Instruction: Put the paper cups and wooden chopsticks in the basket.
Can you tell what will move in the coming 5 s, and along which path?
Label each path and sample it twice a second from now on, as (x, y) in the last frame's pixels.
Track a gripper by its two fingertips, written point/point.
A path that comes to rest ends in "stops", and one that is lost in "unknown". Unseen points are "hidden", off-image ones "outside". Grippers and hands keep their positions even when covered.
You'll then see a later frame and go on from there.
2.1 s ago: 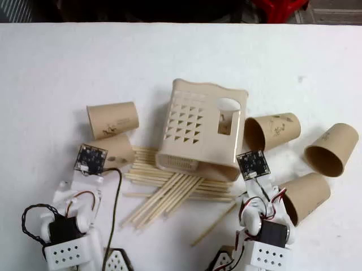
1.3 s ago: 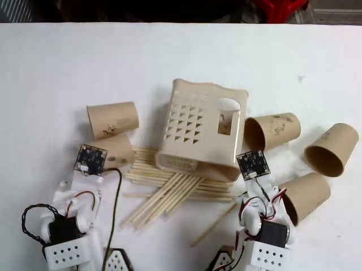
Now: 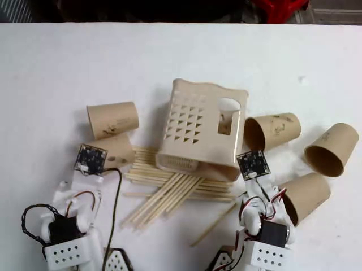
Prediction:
right gripper: (249, 177)/(255, 175) (249, 177)/(255, 175) (249, 177)/(255, 175) (249, 177)/(255, 175) (249, 177)/(255, 175) (249, 177)/(255, 175) (245, 156)/(253, 154) (239, 129)/(250, 128) (234, 102)/(247, 102) (229, 105)/(255, 102) (229, 109)/(248, 107)

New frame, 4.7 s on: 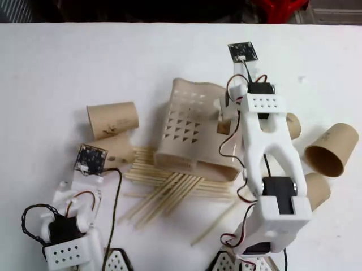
beige plastic basket: (201, 130) (204, 131) (204, 79) (206, 75) (196, 91) (186, 85) (182, 90) (189, 103) (198, 106) (202, 110) (203, 111)
right gripper: (228, 110)/(255, 107) (229, 108)/(244, 107) (234, 66)/(249, 64) (244, 37)/(265, 32) (224, 57)/(241, 47) (213, 57)/(226, 47) (211, 63)/(224, 55) (213, 98)/(219, 84) (221, 106)/(232, 93) (229, 114)/(248, 106) (236, 115)/(259, 109)

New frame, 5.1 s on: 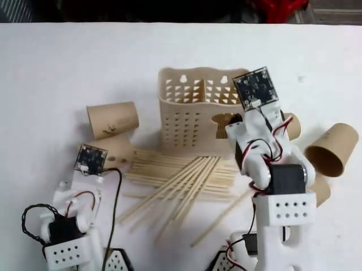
beige plastic basket: (203, 111) (203, 111) (199, 103) (195, 95) (189, 93) (190, 96) stops
right gripper: (238, 115)/(261, 108) (240, 82)/(264, 76) (233, 78)/(257, 73) (225, 74)/(250, 70) (222, 75)/(240, 73) (224, 85)/(243, 81) (230, 91)/(250, 87) (262, 111)/(283, 108) (294, 140)/(316, 131) (308, 154)/(325, 141) (313, 154)/(325, 143)

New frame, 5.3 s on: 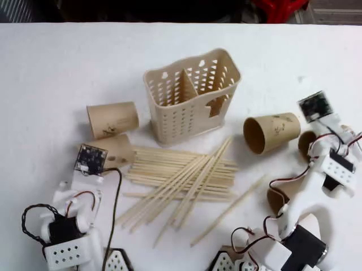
brown paper cup: (325, 145) (323, 97) (267, 48) (206, 47) (218, 46) (218, 55) (217, 62) (213, 74) stops
right gripper: (314, 150)/(325, 142) (333, 103)/(343, 103) (282, 56)/(294, 56) (225, 52)/(237, 51) (234, 51)/(245, 51) (233, 59)/(245, 58) (233, 62)/(247, 60) (238, 78)/(259, 75) (260, 136)/(282, 127) (273, 196)/(290, 183) (275, 202)/(288, 189)

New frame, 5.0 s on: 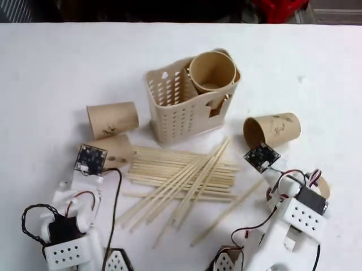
brown paper cup: (299, 198) (291, 186) (264, 113) (237, 55) (215, 54) (215, 56) (213, 68) stops
right gripper: (275, 202)/(288, 189) (290, 190)/(301, 183) (275, 113)/(288, 112) (257, 52)/(270, 55) (231, 53)/(243, 53) (230, 51)/(244, 51) (226, 43)/(246, 45) (252, 74)/(273, 72) (268, 111)/(291, 105) (262, 131)/(285, 123) (249, 138)/(272, 128)

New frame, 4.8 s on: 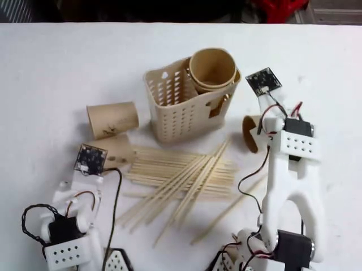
brown paper cup: (270, 132) (270, 132) (272, 133) (280, 121) (261, 85) (226, 56) (211, 58) (213, 62) stops
left gripper: (78, 173)/(84, 174) (78, 173)/(84, 174) (78, 173)/(84, 174) (78, 173)/(84, 174) (78, 173)/(84, 174) (78, 173)/(84, 174) (78, 173)/(84, 174) (78, 173)/(84, 174) (73, 171)/(80, 173) (66, 168)/(73, 170) (55, 164)/(63, 167)
right gripper: (255, 137)/(278, 128) (241, 139)/(264, 130) (253, 137)/(271, 130) (281, 123)/(294, 120) (281, 81)/(292, 81) (251, 44)/(261, 44) (234, 43)/(243, 44) (243, 63)/(255, 63) (249, 98)/(260, 96) (248, 140)/(257, 138) (249, 173)/(255, 171)

